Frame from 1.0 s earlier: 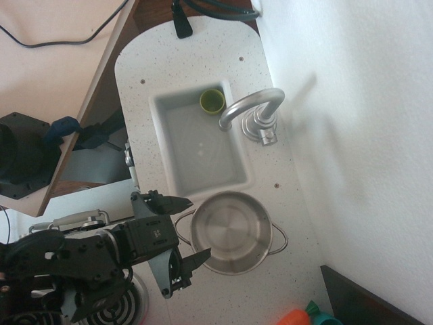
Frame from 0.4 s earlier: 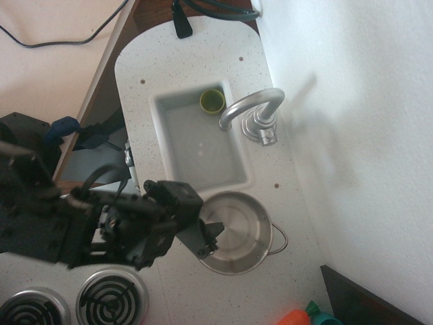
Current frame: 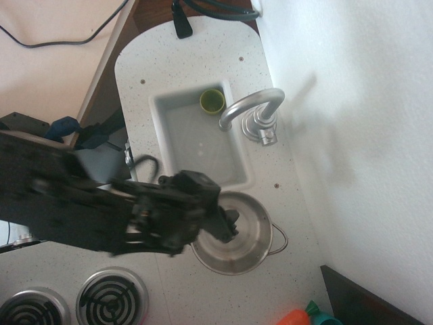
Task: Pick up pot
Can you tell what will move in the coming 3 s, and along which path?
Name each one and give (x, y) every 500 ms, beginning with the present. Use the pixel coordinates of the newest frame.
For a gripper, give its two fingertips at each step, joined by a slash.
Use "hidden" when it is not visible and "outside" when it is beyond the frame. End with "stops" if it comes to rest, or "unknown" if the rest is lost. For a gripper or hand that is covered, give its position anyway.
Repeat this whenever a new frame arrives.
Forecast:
steel pot: (231, 232) (231, 232) (231, 232) (229, 230) (219, 232) (195, 258) (192, 291)
black robot gripper: (214, 188)/(239, 214) (206, 174)/(229, 211) (202, 175)/(221, 211) (207, 191)/(213, 202) (204, 196)/(207, 202) (187, 211)/(190, 221) (191, 234)/(192, 247)

